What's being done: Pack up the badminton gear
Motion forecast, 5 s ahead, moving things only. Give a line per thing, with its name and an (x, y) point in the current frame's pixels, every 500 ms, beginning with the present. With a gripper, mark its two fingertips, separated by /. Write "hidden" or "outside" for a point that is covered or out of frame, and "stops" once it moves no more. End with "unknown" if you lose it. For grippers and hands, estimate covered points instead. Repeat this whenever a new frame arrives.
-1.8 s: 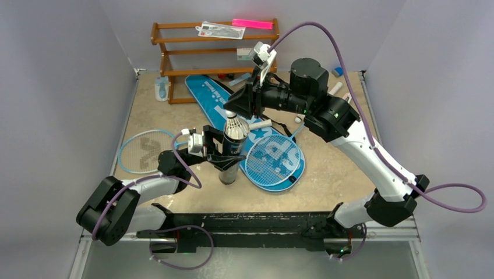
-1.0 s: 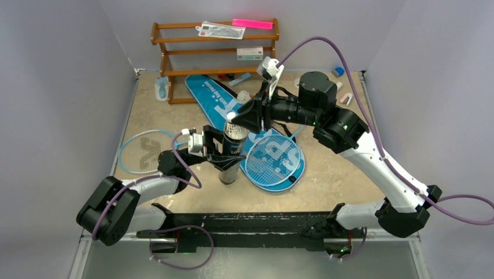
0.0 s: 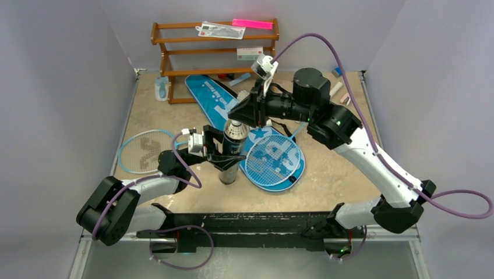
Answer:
black shuttlecock tube: (232, 152) (232, 152) (232, 152) (231, 151) (227, 148) (211, 143) (205, 152) (205, 156) stops
white feather shuttlecock: (236, 129) (237, 129) (237, 130) (236, 131) (234, 129) (230, 124) (234, 138) (233, 145) stops
robot's left gripper: (243, 137)/(246, 155) (243, 137)/(246, 155) (243, 137)/(246, 155) (243, 137)/(246, 155) (237, 135)/(241, 152) (220, 125)/(228, 143) (218, 139)/(224, 157) (218, 143)/(223, 161) stops
robot's right gripper: (228, 114)/(230, 111) (233, 122)/(234, 119) (235, 116)/(236, 113) (235, 125)/(235, 125) (245, 115)/(247, 112) (263, 110)/(266, 109) (269, 107)/(277, 108) (250, 97)/(266, 100) (244, 91)/(258, 93) (252, 97)/(258, 98) (260, 96)/(260, 96)

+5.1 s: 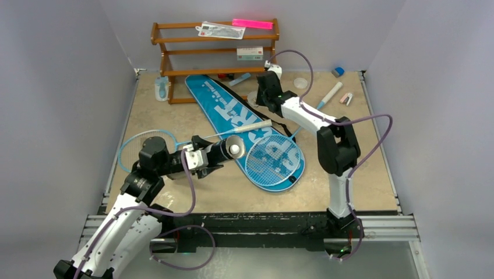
white feather shuttlecock: (255, 99) (252, 123) (263, 154) (267, 155) (268, 154) (268, 154) hidden hidden hidden hidden hidden
robot's right gripper: (261, 98)/(261, 98) (257, 121)/(257, 121) (267, 152)/(267, 152) (266, 154)/(278, 153) (269, 139)/(286, 136) (268, 152)/(283, 151) (262, 157)/(275, 158) (266, 159)/(271, 159) (263, 155)/(276, 155) (263, 157)/(273, 158) (265, 157)/(270, 157)

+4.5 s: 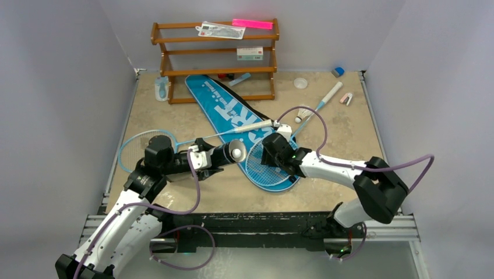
robot's right gripper: (263, 157)/(273, 158) (265, 156)/(270, 157) (262, 160)/(267, 158) (267, 171)/(274, 168) (264, 168)/(277, 164) (267, 171)/(278, 168) (267, 171)/(276, 169) (265, 168)/(274, 166) (264, 167)/(274, 164) (268, 168)/(274, 166) (270, 166)/(276, 165)

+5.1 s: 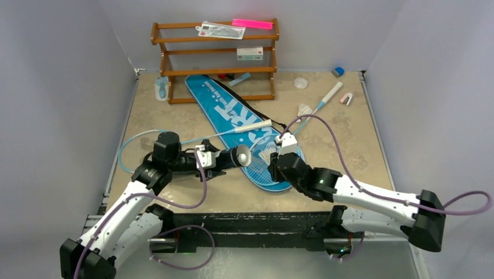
black shuttlecock tube: (210, 162) (211, 162) (212, 163) (213, 164) (214, 166) (214, 166) (214, 167) (214, 168) stops
white feather shuttlecock: (242, 158) (244, 161) (245, 163) (247, 165) (247, 167) (247, 168) (246, 170) hidden hidden hidden hidden
white feather shuttlecock: (268, 156) (269, 162) (271, 167) (267, 169) (261, 170) (259, 170) (258, 171) (256, 172) (255, 173) stops
robot's left gripper: (224, 154)/(226, 172) (226, 155)/(226, 173) (228, 158)/(227, 175) (229, 159)/(227, 177) (229, 161)/(227, 179) (229, 162)/(227, 179) (229, 164)/(227, 181) (229, 164)/(227, 182) stops
robot's right gripper: (269, 167)/(275, 165) (281, 169)/(286, 166) (282, 178)/(286, 173) (271, 179)/(275, 174) (267, 180)/(270, 174) (267, 181)/(270, 176) (267, 181)/(270, 176) (265, 182)/(269, 177) (264, 184)/(267, 179) stops

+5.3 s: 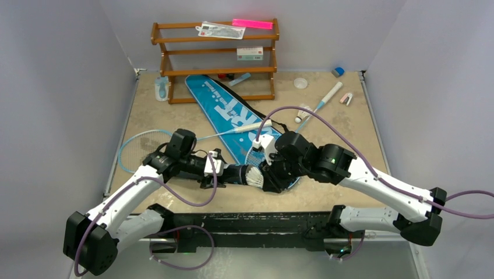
white feather shuttlecock: (255, 177) (254, 180) (253, 180) (252, 180) (254, 176) (255, 172) (255, 168) (253, 166) stops
robot's right gripper: (264, 188)/(267, 183) (262, 190)/(265, 185) (258, 188)/(262, 182) (256, 185)/(262, 176) (260, 183)/(267, 174) (266, 183)/(279, 168) (266, 176)/(280, 158) (258, 174)/(272, 157) (257, 178)/(268, 164) (262, 174)/(266, 168) (260, 174)/(263, 170)

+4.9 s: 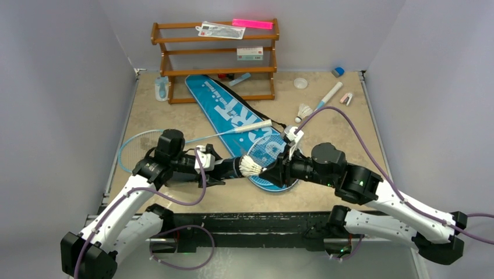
white feather shuttlecock: (251, 167) (251, 169) (251, 170) (250, 171) (249, 172) (249, 175) (250, 178) stops
robot's right gripper: (260, 174)/(263, 169) (260, 176)/(264, 172) (260, 177)/(263, 173) (260, 179)/(263, 175) (259, 181)/(262, 177) (258, 184)/(261, 180) (258, 188)/(261, 184) stops

